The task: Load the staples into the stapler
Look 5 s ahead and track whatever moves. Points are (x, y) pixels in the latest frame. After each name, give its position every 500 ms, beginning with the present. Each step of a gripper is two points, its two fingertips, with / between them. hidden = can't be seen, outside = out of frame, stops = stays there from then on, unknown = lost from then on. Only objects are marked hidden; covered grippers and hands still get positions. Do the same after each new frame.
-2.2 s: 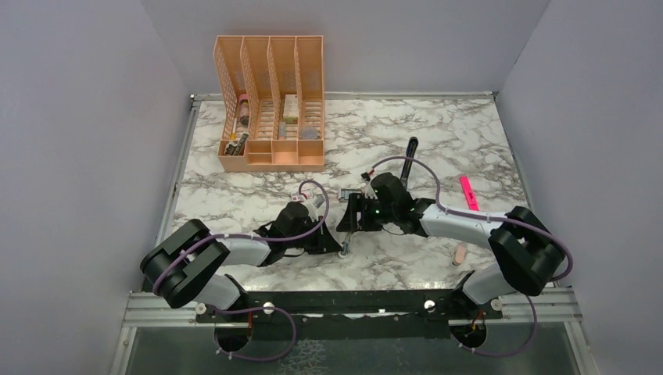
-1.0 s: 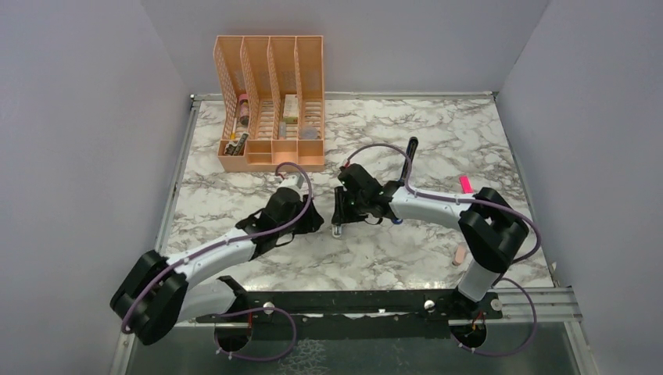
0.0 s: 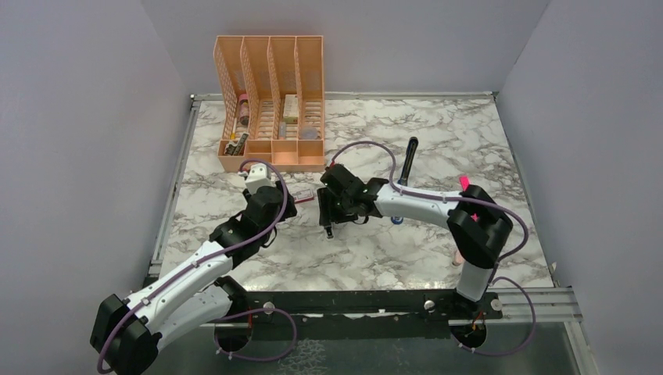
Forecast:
small pink stapler: (460, 254) (460, 254) (460, 254) (459, 255) (458, 262) (456, 267) (453, 268) (445, 269) (440, 270) stops
robot's left gripper: (274, 201)/(292, 198) (281, 204)/(298, 201) (281, 204)/(299, 202) (280, 205)/(297, 202) (276, 205)/(294, 202) (274, 207)/(292, 203) (275, 207)/(293, 204) (275, 207)/(293, 203) (276, 207)/(294, 203) (347, 214)/(364, 222) (413, 247)/(427, 258)
robot's right gripper: (321, 223)/(336, 220) (386, 206)/(398, 209) (447, 200)/(465, 217) (454, 223)/(468, 242) (451, 237)/(458, 247) (454, 232)/(466, 252) (455, 247)/(465, 265) (451, 257)/(456, 265) (440, 249)/(444, 254) (434, 208)/(445, 218) (441, 189)/(451, 200)

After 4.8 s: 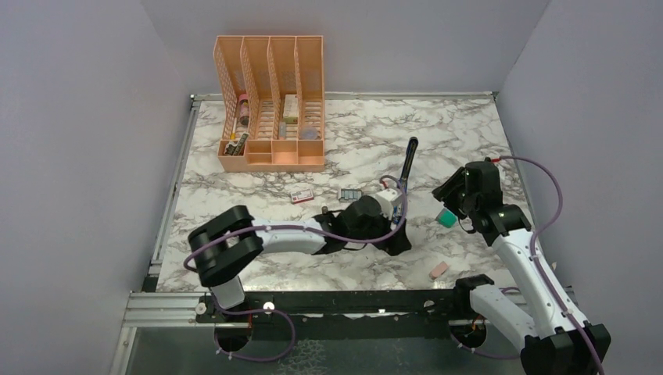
robot's left gripper: (394, 233)/(409, 244) (419, 261)/(433, 271) (429, 265)/(442, 277) (435, 268)/(447, 279) (430, 266)/(435, 271) (371, 240)/(377, 242) (359, 234)/(367, 235) (349, 230)/(366, 231) (335, 232)/(346, 231) (334, 233)/(344, 232) (347, 241)/(354, 240)
robot's right gripper: (436, 191)/(447, 201) (449, 186)/(459, 197) (449, 186)/(459, 198) (448, 187)/(459, 199) (448, 188)/(459, 199) (422, 200)/(434, 207) (408, 212)/(420, 216) (390, 225)/(404, 227) (355, 237)/(372, 235) (358, 235)/(369, 234) (362, 235)/(369, 235)

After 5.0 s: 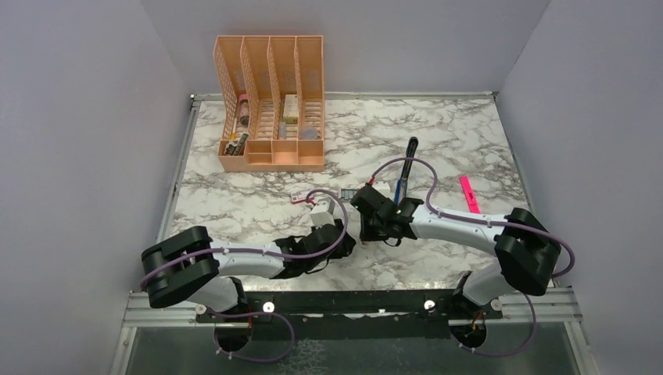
small pink stapler: hidden (356, 244) (360, 244) (366, 240) (370, 239) (369, 237) (368, 237) hidden hidden (356, 241) (354, 240)
robot's left gripper: (347, 241)/(354, 241) (353, 245)/(359, 245) (358, 246)/(359, 245) (365, 242)/(365, 242) (367, 240)/(367, 240) (366, 240)/(366, 240) (362, 241)/(363, 241) (361, 240)/(362, 240) (354, 243)/(359, 243) (344, 244)/(355, 244) (351, 244)/(354, 245)
robot's right gripper: (362, 235)/(369, 235) (360, 237)/(366, 237) (361, 241)/(367, 241) (369, 236)/(374, 236) (372, 233)/(377, 233) (371, 235)/(376, 234) (365, 235)/(372, 234) (364, 238)/(372, 237) (363, 238)/(368, 237) (357, 240)/(362, 241) (351, 240)/(355, 241)

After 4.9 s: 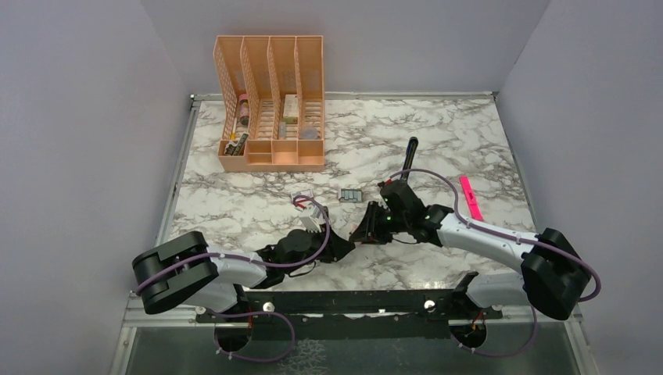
small pink stapler: (354, 240) (355, 239) (357, 234) (359, 235) (359, 234) (360, 234) (360, 234) (367, 232) (377, 234) stops
robot's left gripper: (349, 243)/(354, 244) (352, 244)/(353, 245) (352, 242)/(353, 242) (347, 247)/(348, 248) (350, 247)/(350, 247) (356, 243)/(356, 243) (356, 244)/(356, 245) (348, 241)/(360, 245) (328, 216)/(345, 218) (311, 215)/(331, 216) (310, 216)/(329, 218)
robot's right gripper: (352, 239)/(356, 241) (356, 239)/(360, 240) (364, 234)/(369, 235) (369, 222)/(379, 224) (363, 227)/(379, 232) (359, 226)/(370, 230) (359, 227)/(365, 230) (364, 226)/(369, 228) (377, 230)/(384, 231) stops

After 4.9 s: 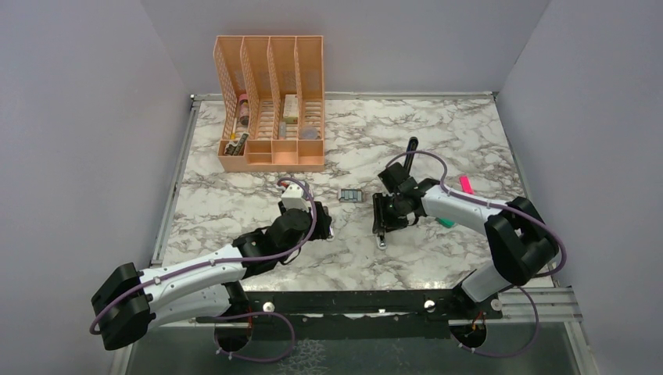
robot's left gripper: (310, 216)/(330, 217) (307, 214)/(327, 216) (296, 187)/(319, 188) (286, 179)/(311, 180) (284, 181)/(308, 182) stops
robot's right gripper: (374, 231)/(385, 230) (372, 219)/(388, 218) (363, 187)/(370, 186) (353, 178)/(357, 178) (356, 188)/(361, 187) (357, 204)/(361, 203) (348, 196)/(353, 194) (344, 196)/(347, 195) (342, 199)/(348, 197) stops

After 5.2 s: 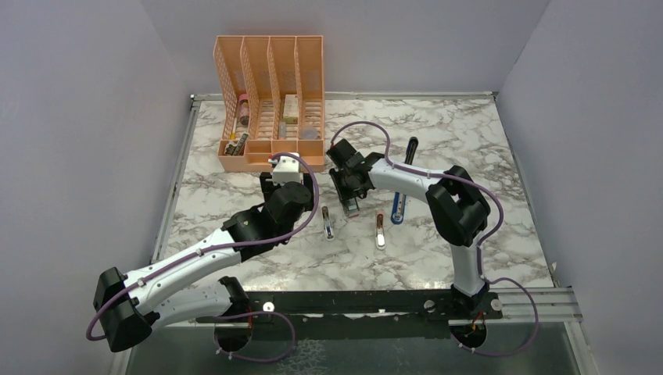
robot's right gripper: (341, 200)/(347, 198) (342, 199)/(346, 197) (345, 202)/(349, 201) (352, 235)/(356, 232) (347, 235)/(356, 230) (350, 232)/(360, 227) (352, 233)/(363, 228) (356, 237)/(367, 233) (358, 238)/(364, 236) (360, 236)/(363, 235) (362, 219)/(366, 219)

